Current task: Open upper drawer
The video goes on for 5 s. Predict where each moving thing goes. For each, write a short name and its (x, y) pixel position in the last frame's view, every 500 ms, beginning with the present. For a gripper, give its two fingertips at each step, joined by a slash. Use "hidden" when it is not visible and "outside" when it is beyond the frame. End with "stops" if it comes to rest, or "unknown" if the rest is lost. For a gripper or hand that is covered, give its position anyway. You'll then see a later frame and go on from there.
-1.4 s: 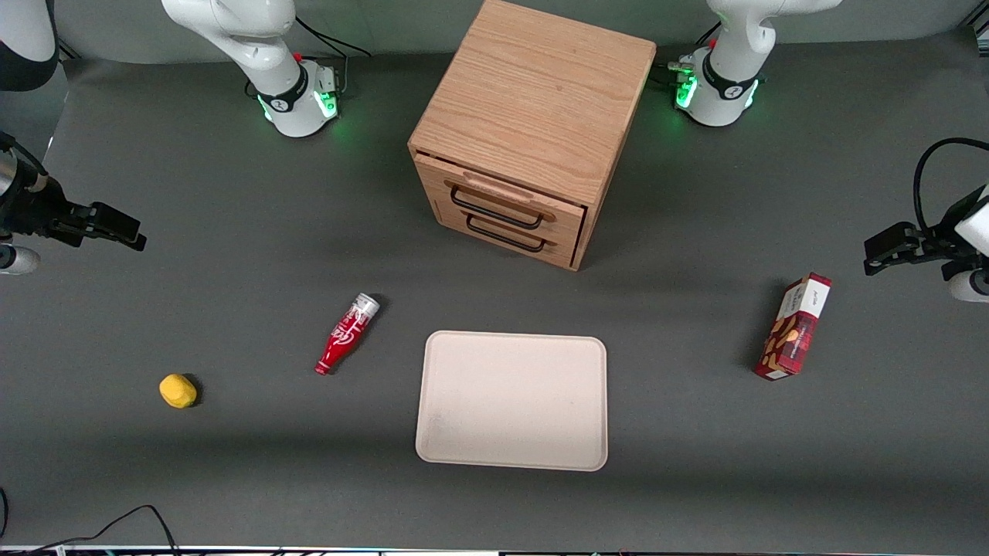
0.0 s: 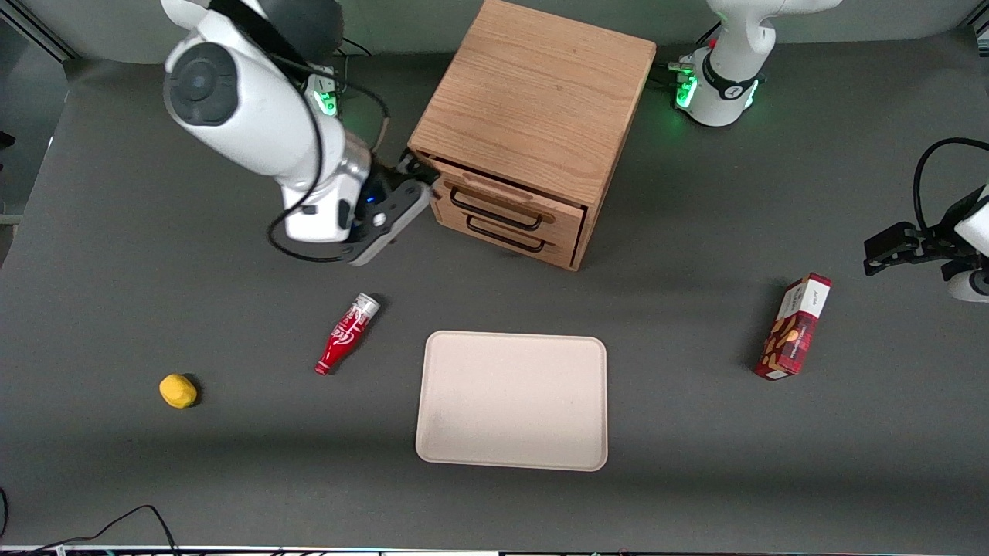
wooden upper drawer with black handle: (529, 134) (529, 134) (527, 137) (526, 140) (519, 155) (504, 191) (490, 226) (482, 244) stops
gripper: (392, 238)/(435, 198) (456, 245)/(480, 198) (480, 254)/(498, 207) (477, 262)/(494, 217) (466, 282)/(484, 237) (448, 321)/(471, 277) (426, 357)/(452, 313) (415, 371)/(442, 326) (414, 374)/(443, 330) (411, 369)/(440, 325) (381, 354)/(416, 306)

